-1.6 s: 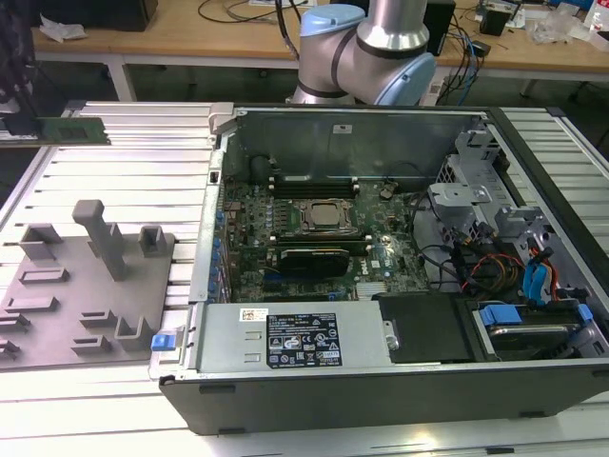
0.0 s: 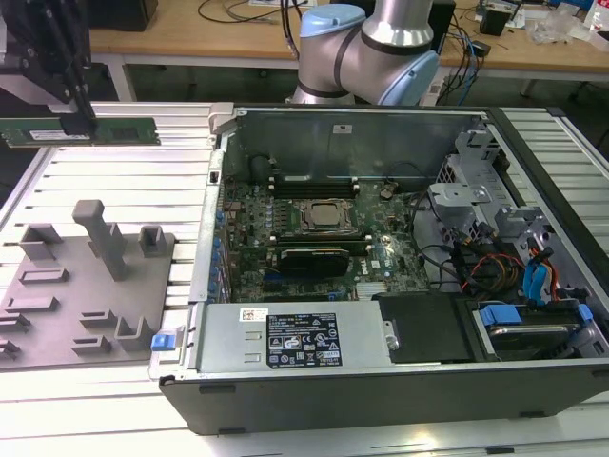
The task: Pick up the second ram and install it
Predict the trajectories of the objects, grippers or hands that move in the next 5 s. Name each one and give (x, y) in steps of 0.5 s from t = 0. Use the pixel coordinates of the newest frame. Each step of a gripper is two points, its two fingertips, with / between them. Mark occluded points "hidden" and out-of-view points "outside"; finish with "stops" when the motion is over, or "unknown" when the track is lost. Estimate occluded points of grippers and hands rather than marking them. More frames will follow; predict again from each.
green RAM stick: (80, 131) (96, 131) (111, 131) (130, 131) (146, 132) (163, 132) (174, 133) (184, 133) (195, 133) (210, 134) (224, 136)
gripper: (85, 129)/(84, 132) (102, 129)/(101, 131) (120, 129)/(119, 131) (138, 129)/(137, 131) (153, 129)/(152, 131) (169, 129)/(168, 131) (181, 129)/(181, 131) (193, 129)/(193, 132) (203, 130)/(202, 132) (218, 132)/(217, 134) (231, 132)/(231, 134)

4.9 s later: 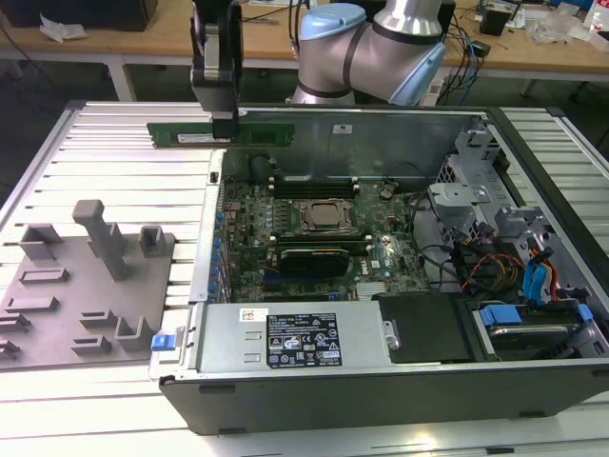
green RAM stick: (222, 135) (235, 139) (248, 144) (257, 149) (265, 153) (273, 157) (282, 161) (290, 164) (298, 168) (308, 171) (321, 176)
gripper: (229, 132)/(229, 134) (240, 138)/(240, 140) (255, 140)/(255, 143) (263, 146)/(263, 148) (271, 152)/(271, 154) (277, 158)/(277, 160) (283, 161)/(284, 163) (293, 163)/(293, 165) (304, 164)/(304, 167) (316, 167)/(316, 169) (326, 172)/(327, 174)

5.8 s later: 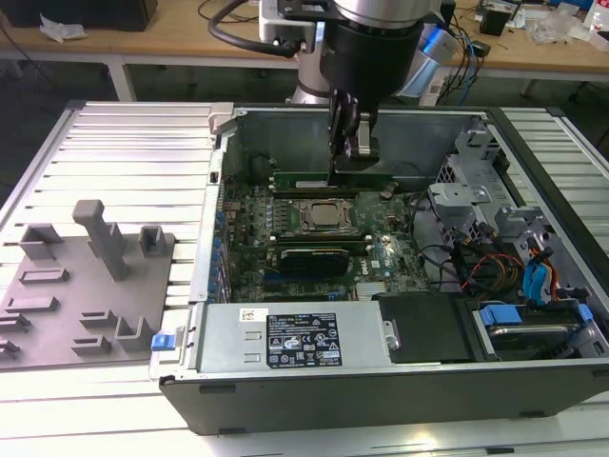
green RAM stick: (333, 182) (341, 184) (349, 186) (357, 188) (363, 189) (368, 190) (371, 192) (370, 193) (368, 194) stops
gripper: (337, 179)/(337, 181) (345, 183)/(345, 185) (352, 186)/(352, 188) (359, 185)/(359, 187) (365, 186)/(365, 187) (370, 186)/(370, 189) (374, 188)/(374, 190) (374, 192)/(375, 194) (369, 193)/(370, 195) stops

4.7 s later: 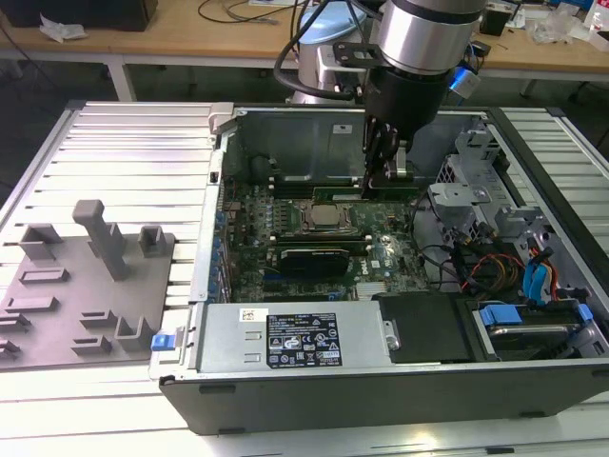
green RAM stick: (365, 195) (365, 195) (363, 195) (361, 200) (359, 204) (359, 206) (358, 209) (357, 211) (356, 213) (356, 216) (355, 219)
gripper: (369, 193)/(370, 195) (369, 193)/(369, 195) (365, 193)/(366, 195) (364, 199)/(364, 201) (363, 202)/(363, 204) (362, 204)/(363, 206) (362, 207)/(362, 209) (361, 209)/(362, 211) (361, 210)/(362, 212) (360, 213)/(361, 215) (360, 216)/(360, 218)

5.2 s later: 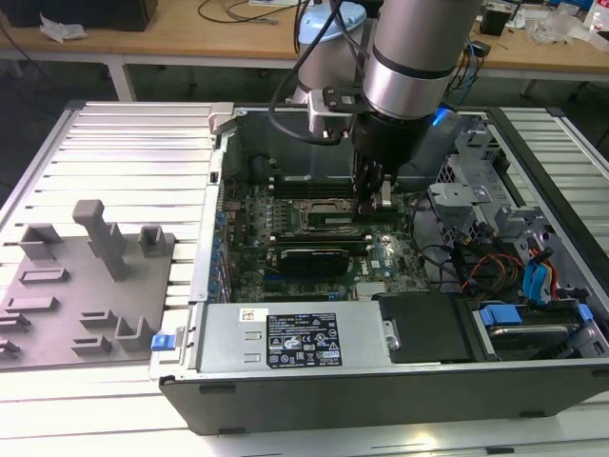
green RAM stick: (355, 220) (354, 221) (354, 222) (344, 223) (338, 224) (335, 224) (329, 227) (326, 229) (324, 232) stops
gripper: (360, 217)/(360, 219) (359, 218)/(360, 220) (359, 220)/(360, 221) (349, 223)/(349, 225) (342, 222)/(343, 224) (338, 223)/(339, 225) (332, 225)/(332, 227) (328, 228)/(328, 230) (326, 230)/(326, 232) stops

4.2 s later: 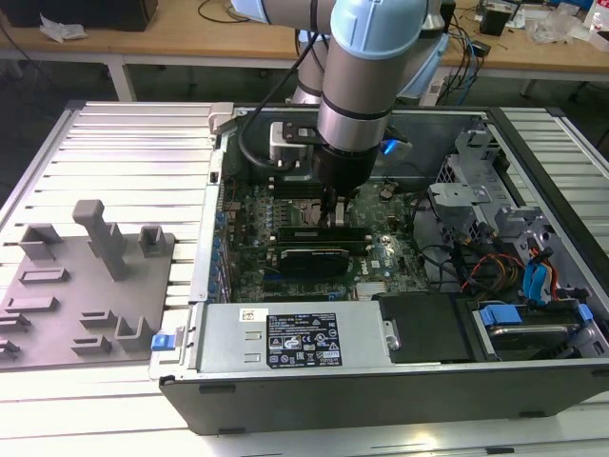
gripper: (326, 232)/(326, 234) (325, 233)/(325, 234) (325, 233)/(325, 235) (325, 233)/(325, 235) (325, 233)/(325, 235) (325, 233)/(325, 235) (325, 235)/(325, 236) (326, 235)/(326, 236) (326, 236)/(326, 237) (326, 234)/(326, 239) (327, 218)/(328, 224)

